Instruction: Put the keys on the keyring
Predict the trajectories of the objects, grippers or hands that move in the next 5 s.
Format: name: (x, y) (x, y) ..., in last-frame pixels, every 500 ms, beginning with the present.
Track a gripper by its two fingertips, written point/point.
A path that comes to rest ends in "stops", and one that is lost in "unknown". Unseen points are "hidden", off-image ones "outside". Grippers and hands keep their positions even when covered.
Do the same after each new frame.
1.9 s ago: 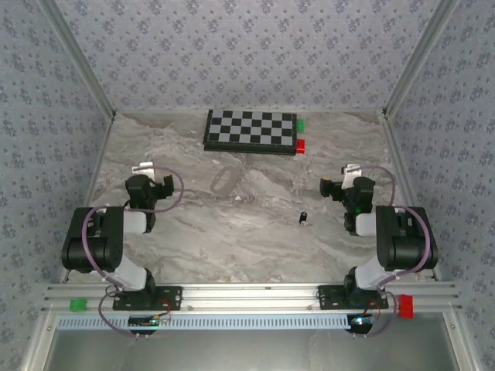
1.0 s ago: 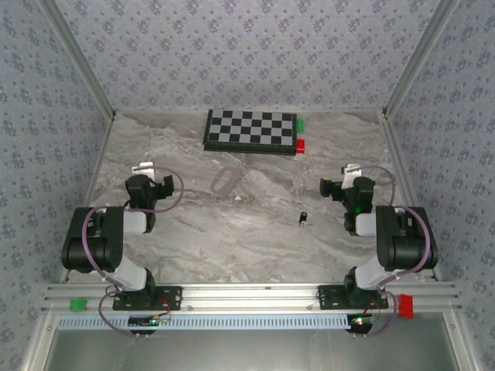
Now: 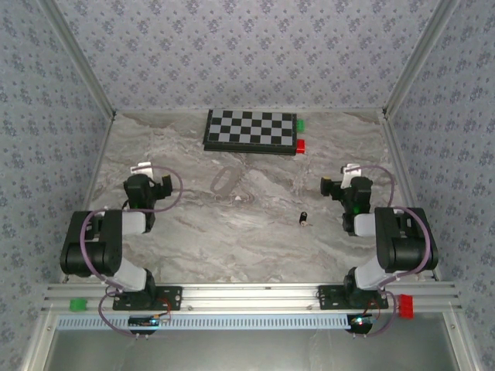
robot's left gripper: (136, 180)/(162, 176) (100, 175)/(124, 155) (128, 182)/(148, 162) (171, 189)/(198, 182) (192, 194)/(216, 193) (208, 189)/(228, 189) (217, 192)/(235, 192) (223, 197)/(239, 198) (215, 198)/(230, 200) (217, 204)/(226, 202) (217, 205)/(223, 203)
robot's right gripper: (327, 177)/(353, 178) (350, 159)/(376, 171) (325, 159)/(344, 170) (285, 171)/(309, 171) (283, 178)/(307, 177) (279, 180)/(303, 178) (278, 181)/(301, 178) stops

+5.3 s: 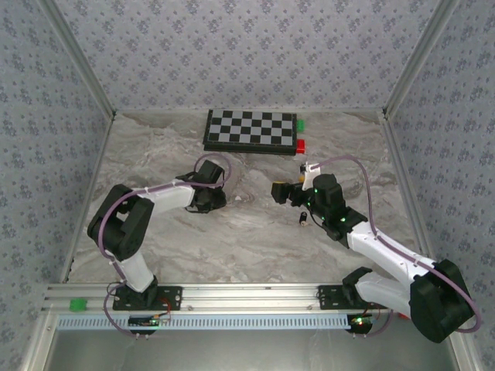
oval metal keyring plate: (229, 183) (230, 185) (234, 187) (237, 190) (237, 193) (234, 192) (235, 192) (241, 192) (243, 193) stops
robot's left gripper: (218, 204)/(221, 203) (217, 197)/(217, 197) (217, 180)/(217, 180) (217, 175)/(217, 175) (227, 177)/(227, 177) (237, 182)/(237, 182) (239, 176)/(239, 176) (238, 169)/(238, 169) (238, 171)/(238, 171) (238, 175)/(238, 175) (239, 175)/(239, 175)
robot's right gripper: (274, 183)/(298, 180) (273, 184)/(297, 180) (273, 184)/(297, 180) (276, 185)/(298, 178) (270, 175)/(279, 170) (261, 181)/(266, 177) (255, 180)/(259, 176) (257, 177)/(260, 173) (256, 176)/(259, 173) (251, 175)/(253, 172) (247, 175)/(248, 173)

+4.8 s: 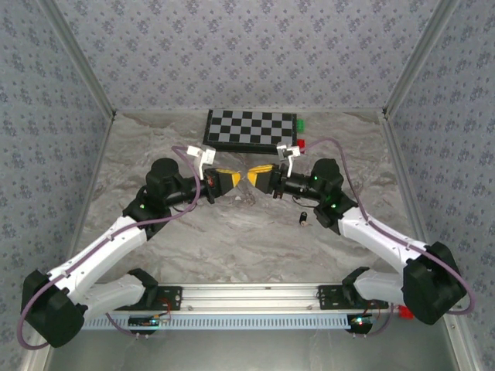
oval metal keyring plate: (245, 192) (245, 196) (245, 199) (244, 201) (243, 203) (246, 204) (248, 209) (249, 208) (250, 207) (252, 201) (253, 196)
robot's left gripper: (238, 175)/(239, 175) (239, 176)/(239, 176) (239, 176)/(239, 176) (239, 176)/(239, 176) (236, 179)/(240, 182) (240, 181)/(244, 185) (244, 185)/(247, 188) (246, 187)/(248, 190) (249, 187)/(249, 187) (249, 178)/(249, 178) (249, 173)/(249, 173)
robot's right gripper: (248, 175)/(250, 173) (245, 176)/(246, 174) (243, 178)/(244, 177) (243, 177)/(243, 177) (244, 183)/(244, 183) (251, 191)/(251, 191) (251, 192)/(251, 192) (251, 193)/(251, 193) (251, 191)/(252, 189) (264, 181)/(267, 179) (261, 178)/(262, 176)

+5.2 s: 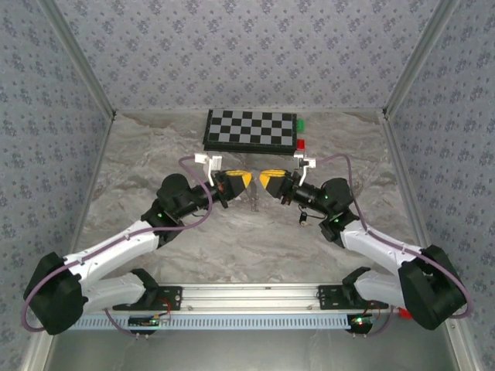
oval metal keyring plate: (254, 194) (253, 196) (251, 195) (251, 196) (256, 203) (259, 208) (256, 206) stops
robot's left gripper: (249, 174)/(249, 174) (249, 172)/(249, 172) (250, 172)/(250, 172) (250, 172)/(250, 172) (238, 170)/(242, 174) (236, 177)/(241, 181) (247, 187)/(250, 191) (249, 187)/(252, 190) (252, 188)/(252, 188) (255, 184)/(255, 184) (254, 183)/(254, 183)
robot's right gripper: (261, 176)/(262, 174) (255, 178)/(256, 176) (254, 177)/(254, 176) (254, 176)/(254, 176) (257, 174)/(257, 174) (260, 189)/(260, 189) (254, 189)/(254, 189) (253, 190)/(253, 190) (254, 192)/(255, 189) (267, 180)/(269, 177) (260, 182)/(261, 179)

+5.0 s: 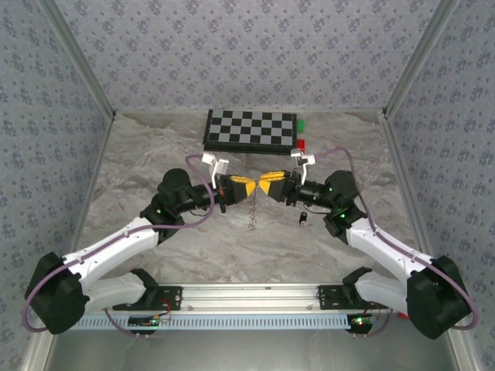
oval metal keyring plate: (254, 205) (256, 202) (256, 203) (258, 206) (260, 201) (262, 196) (275, 193) (313, 200) (321, 202) (329, 204) (334, 204)
robot's left gripper: (254, 183)/(254, 183) (254, 183)/(254, 183) (254, 182)/(254, 182) (246, 179)/(252, 186) (231, 176)/(242, 184) (233, 178)/(244, 186) (231, 181)/(251, 191) (260, 203)/(276, 211) (286, 219)/(296, 231) (293, 219)/(301, 230) (298, 221)/(304, 231)
robot's right gripper: (260, 182)/(261, 179) (256, 183)/(257, 182) (257, 183)/(257, 183) (259, 183)/(259, 183) (264, 178)/(264, 178) (267, 177)/(267, 177) (284, 173)/(284, 173) (324, 185)/(324, 185) (339, 192)/(339, 192) stops

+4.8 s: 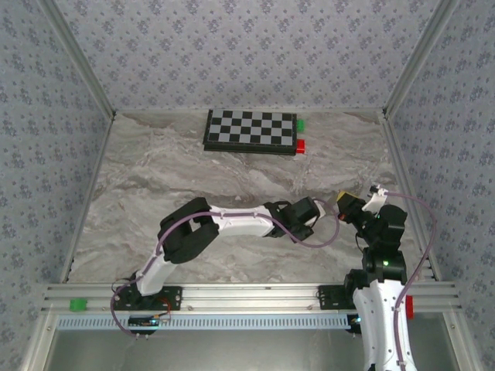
oval metal keyring plate: (333, 205) (333, 204) (322, 203) (289, 204) (276, 200) (278, 196) (272, 200) (270, 202) (274, 201) stops
robot's left gripper: (298, 218)/(306, 230) (300, 225)/(301, 226) (282, 215)/(282, 215) (228, 206)/(228, 206) (214, 223)/(214, 223) (220, 235)/(220, 235) (212, 233)/(223, 235) (210, 228)/(222, 229) (213, 232)/(222, 232) (219, 234)/(226, 234) (218, 233)/(226, 234)
robot's right gripper: (341, 193)/(341, 193) (342, 193)/(342, 193) (339, 191)/(339, 191) (305, 194)/(305, 194) (276, 180)/(276, 180) (279, 183)/(279, 183) stops

